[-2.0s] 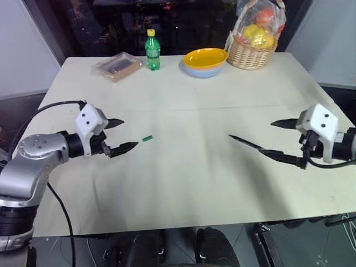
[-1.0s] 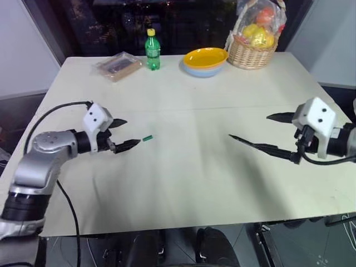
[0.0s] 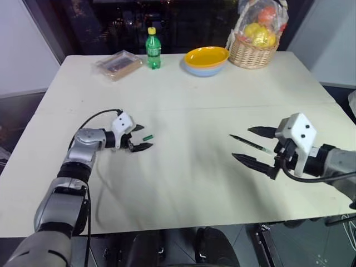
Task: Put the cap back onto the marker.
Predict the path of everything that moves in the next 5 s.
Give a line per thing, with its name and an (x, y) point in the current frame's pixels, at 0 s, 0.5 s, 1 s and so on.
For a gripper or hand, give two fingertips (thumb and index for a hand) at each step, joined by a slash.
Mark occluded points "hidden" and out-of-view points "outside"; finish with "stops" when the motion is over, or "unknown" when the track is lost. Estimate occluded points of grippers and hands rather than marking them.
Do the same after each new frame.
green marker cap: (147, 138) (147, 138) (147, 134) (144, 126) (140, 126) (136, 126) (138, 125) (156, 124) (172, 123) (175, 123) (178, 123)
black marker: (251, 144) (251, 144) (251, 144) (251, 143) (250, 143) (249, 143) (246, 142) (232, 131) (216, 123) (212, 124) (209, 124)
left gripper: (145, 127)/(154, 144) (150, 131)/(154, 139) (152, 132)/(153, 135) (150, 125)/(151, 128) (146, 125)/(147, 128) (143, 125)/(143, 128) (145, 124)/(145, 127) (162, 123)/(163, 127) (178, 121)/(178, 126) (181, 122)/(181, 127) (183, 122)/(183, 127)
right gripper: (247, 130)/(231, 154) (249, 129)/(233, 153) (251, 127)/(235, 151) (257, 127)/(243, 145) (252, 132)/(242, 144) (247, 137)/(242, 143) (241, 139)/(240, 142) (227, 127)/(226, 132) (211, 120)/(211, 125) (207, 121)/(207, 126) (205, 121)/(205, 126)

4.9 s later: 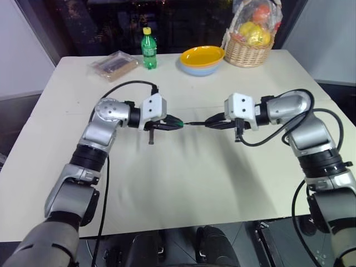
black marker: (209, 124) (209, 124) (208, 125) (207, 125) (204, 125) (201, 128) (198, 128) (195, 126) stops
right gripper: (205, 121)/(205, 126) (205, 121)/(205, 126) (204, 122)/(204, 127) (203, 123)/(203, 127) (201, 122)/(201, 127) (199, 125)/(199, 130) (197, 125)/(196, 130) (194, 123)/(194, 128) (192, 122)/(192, 127) stops

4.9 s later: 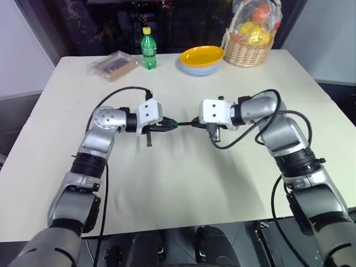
dark smartphone: hidden hidden hidden hidden (353, 7) (346, 9) (344, 6) (344, 6) (346, 7) (348, 9) (349, 9)
human hand: outside outside outside outside outside (352, 2)/(338, 17) (351, 1)/(338, 18) (352, 1)/(340, 23) (354, 1)/(343, 24) (355, 2)/(347, 28) outside

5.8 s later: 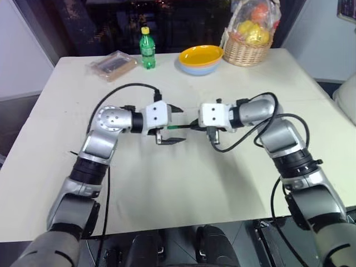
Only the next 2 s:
green marker cap: (173, 127) (220, 123) (265, 122) (284, 131) (292, 141)
black marker: (194, 126) (237, 129) (278, 135) (294, 144) (301, 154)
dark smartphone: (351, 9) (348, 19) (338, 37) (311, 70) (313, 70)
left gripper: (184, 111)/(186, 139) (172, 110)/(180, 135) (167, 110)/(178, 134) (173, 108)/(184, 132) (172, 85)/(185, 113)
right gripper: (190, 123)/(190, 129) (235, 127)/(234, 131) (278, 133)/(275, 137) (294, 142)/(291, 145) (301, 151)/(297, 155)
human hand: outside outside (337, 24)/(333, 49) (306, 55)/(303, 73) (305, 56)/(305, 73)

